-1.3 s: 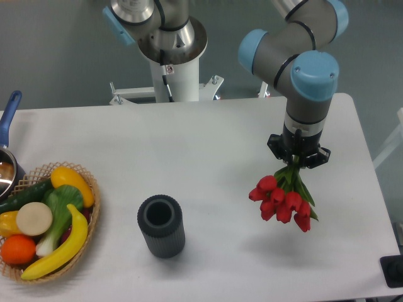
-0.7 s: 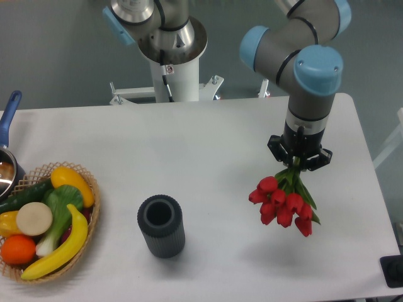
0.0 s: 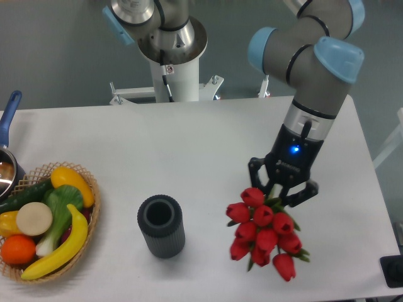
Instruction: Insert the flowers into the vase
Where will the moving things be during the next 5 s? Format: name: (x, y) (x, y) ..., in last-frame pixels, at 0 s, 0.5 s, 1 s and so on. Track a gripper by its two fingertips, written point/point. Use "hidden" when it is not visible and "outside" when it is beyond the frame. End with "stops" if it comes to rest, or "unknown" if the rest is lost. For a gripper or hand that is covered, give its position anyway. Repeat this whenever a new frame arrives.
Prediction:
red tulip bouquet: (266, 230) (221, 225) (183, 212) (153, 201) (145, 195) (141, 197) (142, 202) (142, 206) (147, 206) (159, 211) (159, 215)
gripper: (267, 216)/(267, 216) (218, 228)/(218, 228) (187, 223)/(187, 223) (147, 212)/(147, 212) (142, 208)/(141, 206) (145, 214)/(143, 211) (142, 214)/(140, 211) (148, 220)/(143, 215) (157, 222)/(146, 208) (179, 224)/(156, 199) (215, 219)/(184, 191)

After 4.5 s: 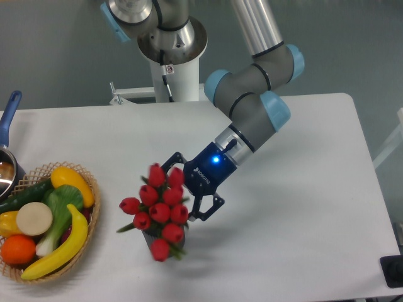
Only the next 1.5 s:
gripper: (179, 224)/(156, 199) (215, 219)/(184, 191) (292, 191)/(255, 172) (309, 182)/(272, 172)

